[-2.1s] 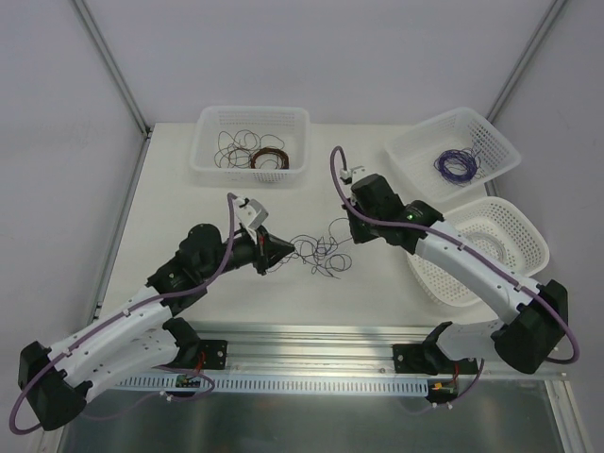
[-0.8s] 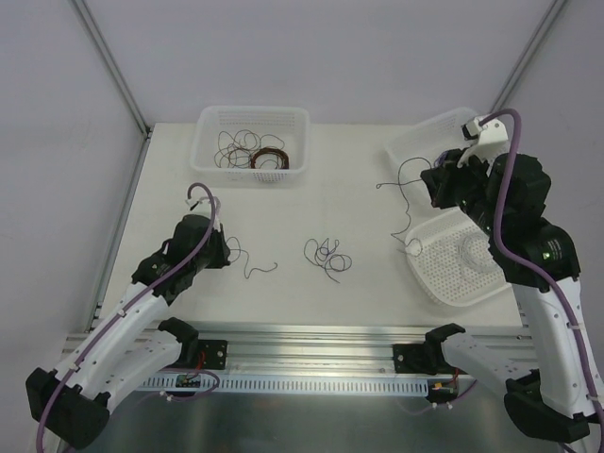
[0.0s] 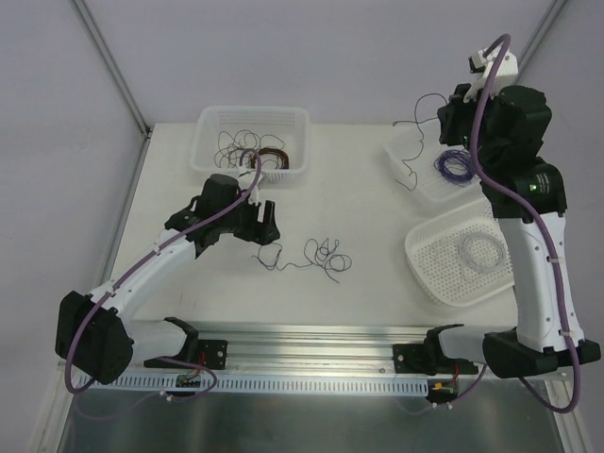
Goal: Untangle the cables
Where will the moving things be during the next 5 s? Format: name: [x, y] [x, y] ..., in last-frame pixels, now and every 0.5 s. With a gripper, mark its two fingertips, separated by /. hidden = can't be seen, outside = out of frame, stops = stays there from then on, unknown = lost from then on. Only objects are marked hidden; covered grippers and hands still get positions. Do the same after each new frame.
thin purple cable: [416, 140] [445, 119] [427, 151] [423, 159] [423, 159] [423, 159] [423, 159] [423, 159] [423, 159] [423, 159] hidden
thin purple cable: [279, 258] [279, 258] [279, 258] [279, 258] [279, 258] [279, 258] [279, 257] [279, 257] [279, 250] [276, 194] [345, 151]
robot's left gripper: [258, 226]/[279, 234] [231, 216]/[263, 224] [221, 214]/[254, 220] [222, 214]/[255, 219] [204, 208]/[239, 210] [193, 206]/[229, 204] stops
robot's right gripper: [443, 109]/[443, 109] [477, 88]/[477, 88] [462, 112]/[479, 114] [398, 153]/[425, 155] [305, 223]/[329, 220] [278, 255]/[295, 253] [273, 255]/[288, 254] [270, 247]/[279, 246] [278, 249]/[278, 249] [282, 185]/[282, 185] [358, 121]/[358, 121]

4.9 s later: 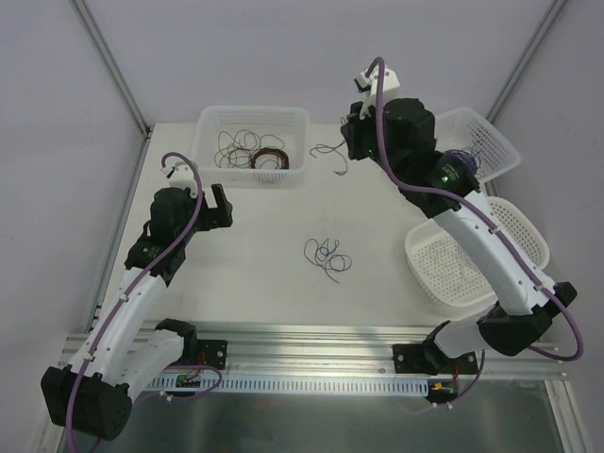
thin purple cable: [331, 154] [439, 128] [434, 176] [434, 176] [434, 176] [434, 176] [434, 176] [434, 176] [434, 176] [434, 176] hidden
thin purple cable: [327, 258] [327, 258] [327, 258] [327, 258] [327, 258] [327, 258] [326, 257] [327, 237] [334, 203] [334, 182] [329, 198]
robot's left gripper: [196, 206]/[230, 204] [200, 208]/[234, 207] [204, 210]/[237, 209] [211, 211]/[243, 211] [213, 212]/[245, 212] [213, 212]/[245, 213] [213, 212]/[245, 213] [214, 212]/[245, 213] [216, 213]/[247, 214] [233, 213]/[260, 219] [279, 217]/[299, 234]
robot's right gripper: [344, 127]/[344, 127] [462, 99]/[462, 99] [451, 131]/[468, 136] [389, 169]/[412, 171] [351, 255]/[369, 251] [346, 265]/[360, 260] [345, 263]/[347, 262] [350, 223]/[350, 223] [374, 168]/[374, 168] [362, 155]/[362, 155] [347, 165]/[347, 165]

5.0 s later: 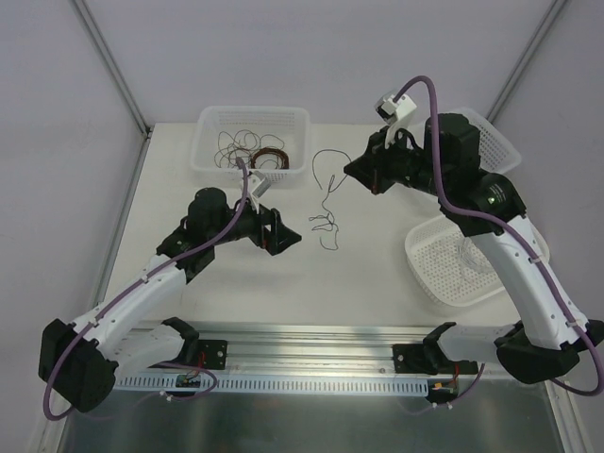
thin purple cable: [328, 199] [323, 210] [327, 208] [332, 202] [328, 203] [320, 215] [324, 237] [328, 256] [329, 254] [364, 182] [455, 105]
robot's left gripper: [281, 217]/[301, 234] [300, 222]/[315, 239] [316, 233]/[326, 244] [312, 253]/[312, 253] [284, 236]/[285, 237] [290, 225]/[291, 226] [300, 223]/[300, 224] [307, 230]/[307, 231] [304, 227]/[308, 231] [256, 207]/[284, 224] [201, 231]/[236, 237]
robot's right gripper: [346, 167]/[346, 167] [336, 176]/[336, 176] [333, 174]/[333, 174] [352, 154]/[352, 154] [389, 146]/[389, 146] [358, 213]/[358, 213] [326, 232]/[342, 217] [308, 238]/[321, 223] [315, 231]/[315, 231] [371, 154]/[371, 154] [476, 59]/[476, 59]

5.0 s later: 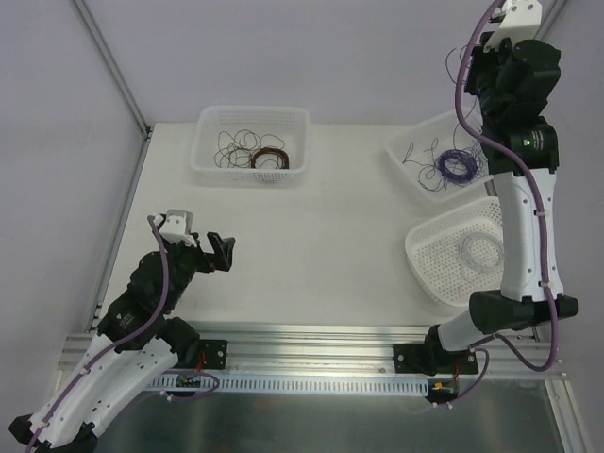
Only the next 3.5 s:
thin purple cable: [462, 99] [454, 135] [427, 165] stops
robot's left gripper: [197, 233]/[233, 238] [188, 238]/[225, 241] [189, 238]/[226, 242] [180, 237]/[218, 239] [159, 244]/[196, 239] [161, 253]/[198, 250] stops
robot's right gripper: [482, 55]/[482, 55] [472, 101]/[472, 101] [439, 150]/[467, 157] [463, 140]/[500, 151] [495, 213]/[542, 228] [469, 274]/[512, 284] stops

